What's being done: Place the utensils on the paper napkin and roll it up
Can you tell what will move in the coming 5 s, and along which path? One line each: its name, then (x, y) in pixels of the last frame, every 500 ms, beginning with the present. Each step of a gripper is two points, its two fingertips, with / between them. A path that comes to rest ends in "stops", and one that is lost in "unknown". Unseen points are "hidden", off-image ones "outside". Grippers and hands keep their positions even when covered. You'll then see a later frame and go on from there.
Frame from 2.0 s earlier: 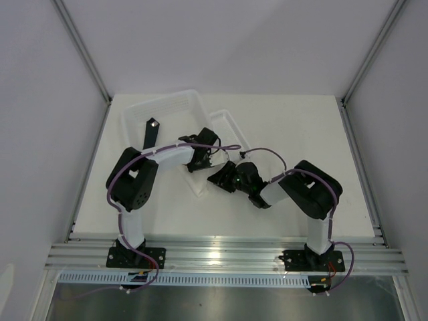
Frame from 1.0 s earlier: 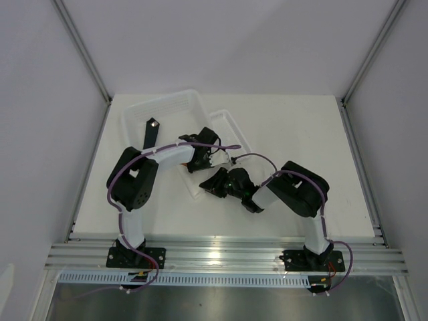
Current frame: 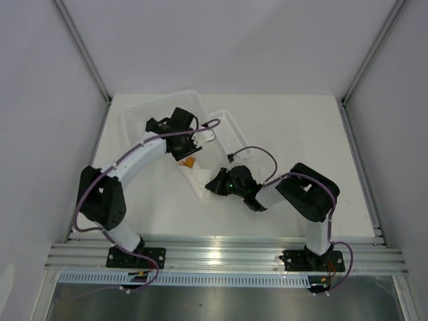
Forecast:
white napkin roll with orange utensils: (196, 177) (193, 176) (192, 165) (183, 125) (177, 117) (171, 121) (164, 124) (156, 126) (152, 129) (144, 125) (143, 123)
robot's left gripper: (180, 151)/(183, 157) (164, 157)/(168, 163) (157, 155)/(164, 163) (146, 150)/(161, 174) (143, 137)/(161, 169) (163, 121)/(174, 152) (168, 116)/(176, 142) (171, 127)/(173, 131) (167, 133)/(167, 133) (156, 120)/(156, 120) (156, 123)/(156, 123)
robot's right gripper: (206, 186)/(206, 186) (204, 183)/(204, 183) (203, 172)/(203, 172) (201, 133)/(201, 133) (205, 134)/(205, 134) (193, 137)/(193, 137) (186, 141)/(186, 141) (181, 142)/(181, 142) (179, 152)/(178, 138) (186, 145)/(190, 130) (165, 138)/(168, 127)

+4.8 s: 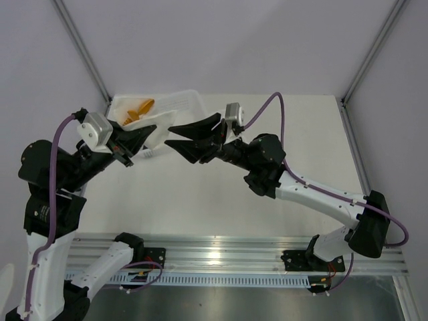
white napkin roll with orange utensils: (142, 122) (145, 123) (148, 127) (152, 131) (154, 137) (156, 144) (157, 147) (158, 153) (155, 156) (152, 158) (152, 158)
robot's left gripper: (156, 122)/(156, 122) (158, 124)/(158, 124) (160, 129)/(160, 129) (162, 133)/(162, 133) (167, 139)/(167, 139) (171, 148)/(171, 148) (172, 150)/(172, 150) (172, 153)/(173, 157) (172, 149)/(175, 160) (174, 158)/(174, 158) (174, 157)/(174, 157)
robot's right gripper: (165, 140)/(168, 129) (159, 136)/(162, 127) (158, 138)/(161, 129) (163, 140)/(167, 129) (166, 145)/(169, 131) (169, 153)/(171, 139) (169, 158)/(170, 150) (170, 160)/(170, 160) (167, 164)/(167, 164) (164, 166)/(163, 163) (163, 172)/(160, 157)

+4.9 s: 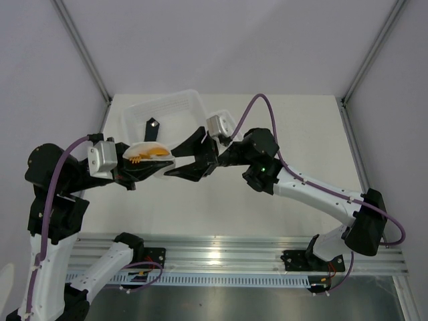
white napkin roll with orange utensils: (152, 158) (151, 157) (150, 156) (149, 156) (148, 158) (148, 159) (150, 159) (150, 159) (150, 159) (150, 157) (150, 145)
robot's left gripper: (174, 158)/(174, 158) (173, 155)/(173, 155) (173, 155)/(173, 155) (172, 154)/(172, 154) (172, 156)/(172, 156) (171, 157)/(171, 157) (172, 158)/(172, 158) (172, 158)/(172, 158) (172, 158)/(172, 158) (172, 158)/(172, 158) (158, 139)/(172, 172)
robot's right gripper: (164, 172)/(161, 157) (158, 167)/(158, 166) (155, 180)/(151, 161) (153, 173)/(153, 171) (162, 177)/(161, 153) (176, 171)/(176, 143) (166, 166)/(165, 160) (164, 165)/(164, 165) (162, 172)/(160, 162) (158, 167)/(158, 167) (161, 156)/(161, 156)

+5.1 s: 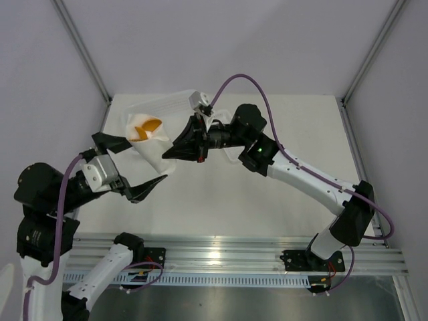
white napkin roll with orange utensils: (150, 142) (154, 133) (167, 91) (172, 105) (169, 105) (165, 99) (163, 84) (163, 84) (163, 84) (164, 82) (163, 80)
robot's left gripper: (150, 138)/(167, 172) (119, 168)/(145, 189) (129, 166)/(152, 178) (100, 137)/(124, 134) (107, 127)/(128, 124) (130, 91)/(146, 95) (153, 92)/(163, 99) (164, 86)/(170, 92) (169, 86)/(171, 87) (171, 84)/(173, 86) (174, 83)/(175, 84)
robot's right gripper: (162, 154)/(162, 154) (166, 146)/(166, 146) (172, 96)/(172, 96) (172, 117)/(172, 117) (168, 114)/(168, 114) (165, 109)/(165, 109) (165, 98)/(165, 98) (165, 98)/(165, 98) (165, 98)/(165, 98) (166, 97)/(166, 97) (165, 93)/(165, 93)

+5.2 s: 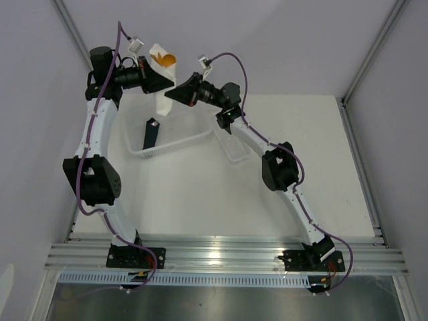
white napkin roll with orange utensils: (163, 80) (161, 91) (161, 104) (167, 120) (169, 126) (170, 129) stops
robot's left gripper: (174, 83)/(174, 83) (170, 84)/(170, 84) (170, 107)/(170, 107) (174, 125)/(174, 125) (174, 133)/(174, 133) (172, 136)/(173, 135) (167, 138)/(173, 137) (161, 133)/(170, 131) (152, 121)/(163, 121) (115, 108)/(128, 107) (94, 133)/(108, 131)
robot's right gripper: (165, 94)/(165, 94) (170, 102)/(173, 101) (192, 92)/(198, 92) (196, 98)/(203, 99) (196, 106)/(202, 107) (196, 106)/(202, 108) (196, 105)/(203, 106) (195, 105)/(202, 106) (196, 104)/(204, 105) (244, 76)/(263, 80) (287, 91)/(306, 101)

